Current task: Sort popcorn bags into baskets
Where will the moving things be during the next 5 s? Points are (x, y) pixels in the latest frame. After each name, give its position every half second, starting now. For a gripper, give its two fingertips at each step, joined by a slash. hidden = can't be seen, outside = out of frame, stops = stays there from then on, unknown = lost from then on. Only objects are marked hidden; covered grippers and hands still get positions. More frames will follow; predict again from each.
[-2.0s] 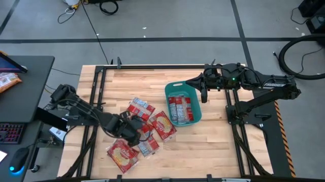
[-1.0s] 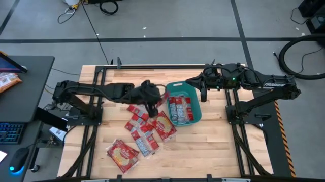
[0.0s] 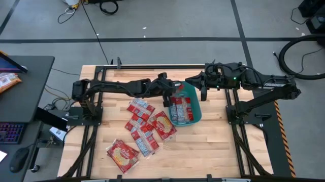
red popcorn bag: (179, 90) (180, 96) (181, 103) (182, 109) stops
red popcorn bag: (124, 153) (124, 153) (124, 153) (124, 153) (125, 149) (125, 145) (126, 140) (127, 135) stops
red popcorn bag with white label: (145, 142) (145, 142) (145, 142) (145, 142) (147, 140) (148, 137) stops
robot's left gripper: (176, 89)/(176, 89) (179, 100)/(179, 104) (166, 110)/(166, 115) (141, 136)/(140, 140) (127, 156)/(125, 160) (125, 154)/(124, 159) (130, 134)/(130, 139) (130, 137)/(131, 141) (122, 132)/(126, 138) (118, 123)/(120, 126) (124, 121)/(127, 123)

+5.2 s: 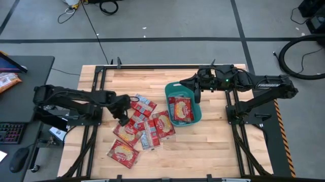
red popcorn bag: (127, 133) (127, 133) (125, 134) (125, 136) (125, 137) (125, 137) (128, 130) (144, 117) (166, 101) (180, 103) (182, 107)
robot's left gripper: (124, 120)/(127, 124) (127, 119)/(129, 125) (123, 122)/(123, 128) (122, 127)/(121, 131) (122, 129)/(121, 132) (120, 129)/(120, 130) (122, 123)/(122, 123) (134, 109)/(134, 109) (159, 94)/(159, 94) (175, 91)/(175, 91) (177, 98)/(177, 98)
robot's right gripper: (180, 82)/(180, 82) (178, 83)/(178, 83) (178, 82)/(178, 82) (178, 82)/(178, 82) (178, 82)/(178, 82) (178, 82)/(178, 82) (178, 82)/(178, 82) (182, 80)/(182, 80) (192, 72)/(192, 72) stops

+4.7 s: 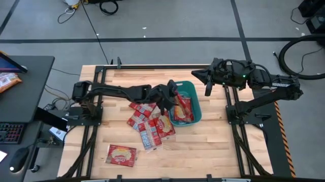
robot's left gripper: (177, 93)/(177, 93) (178, 100)/(177, 101) (182, 92)/(181, 96) (166, 102)/(166, 105) (145, 126)/(145, 129) (138, 130)/(138, 132) (131, 140)/(130, 141) (124, 150)/(124, 151) (118, 152)/(117, 159) (114, 159)/(112, 167) (113, 158)/(111, 165)
robot's right gripper: (192, 72)/(192, 72) (191, 74)/(191, 74) (191, 74)/(191, 74) (189, 77)/(189, 77) (173, 94)/(173, 94) (169, 111)/(169, 111) (158, 127)/(158, 127) (155, 135)/(155, 135) (154, 138)/(154, 138) stops

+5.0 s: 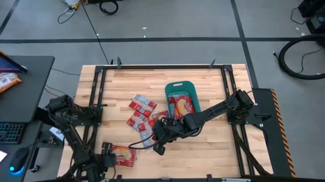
red popcorn bag: (121, 156) (126, 152) (130, 149) stops
robot's left gripper: (113, 158)/(111, 165) (111, 158)/(110, 164) (123, 145)/(123, 150) (130, 139)/(130, 144) (139, 140)/(139, 143) (136, 136)/(137, 138) (137, 133)/(141, 134) (138, 134)/(144, 135) (145, 135)/(149, 136) (147, 133)/(147, 133) (147, 135)/(148, 135)
robot's right gripper: (153, 139)/(153, 139) (152, 139)/(152, 139) (152, 138)/(152, 138) (151, 136)/(151, 136) (160, 133)/(160, 133) (163, 132)/(163, 132) (161, 135)/(161, 135) (161, 135)/(161, 135) (161, 136)/(161, 136) (162, 136)/(162, 136) (160, 133)/(161, 132)

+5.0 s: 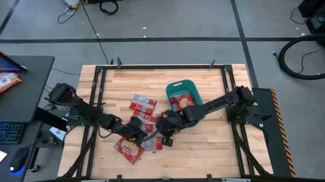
red popcorn bag with white label: (154, 137) (154, 134) (157, 130) (159, 126) (168, 117) (178, 108) (182, 106) (185, 106) stops
robot's left gripper: (147, 135)/(148, 135) (148, 133)/(148, 133) (150, 133)/(150, 133) (153, 128)/(153, 128) (151, 127)/(152, 130) (150, 131)/(150, 133) (150, 130)/(151, 132) (151, 126)/(152, 128) (151, 126)/(152, 128) (151, 124)/(152, 125) (148, 119)/(149, 121)
robot's right gripper: (160, 133)/(161, 132) (158, 131)/(159, 124) (158, 129)/(159, 123) (159, 128)/(159, 126) (165, 119)/(165, 117) (176, 98)/(176, 97) (181, 95)/(181, 94) (187, 103)/(187, 101) (194, 111)/(195, 104) (191, 105)/(193, 96) (193, 103)/(194, 94)

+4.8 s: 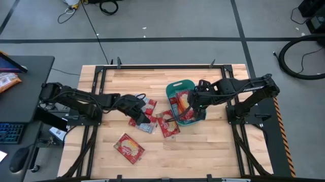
red popcorn bag with white label: (143, 122) (143, 122) (143, 122) (143, 122) (144, 122) (147, 123) (151, 124) (155, 122) (159, 114) (164, 106) (173, 100)
robot's left gripper: (150, 121)/(151, 122) (139, 118)/(141, 120) (129, 120)/(131, 122) (131, 116)/(134, 117) (132, 115)/(137, 118) (137, 118)/(140, 119) (142, 118)/(142, 118) (152, 114)/(152, 114) (156, 108)/(156, 108) (158, 101)/(158, 101) (156, 96)/(157, 100)
robot's right gripper: (192, 106)/(194, 97) (191, 96)/(191, 87) (181, 102)/(181, 93) (177, 112)/(177, 104) (174, 112)/(174, 104) (173, 110)/(173, 102) (173, 111)/(174, 102) (171, 111)/(172, 103) (168, 109)/(168, 101) (168, 109)/(168, 104) (173, 106)/(173, 105)

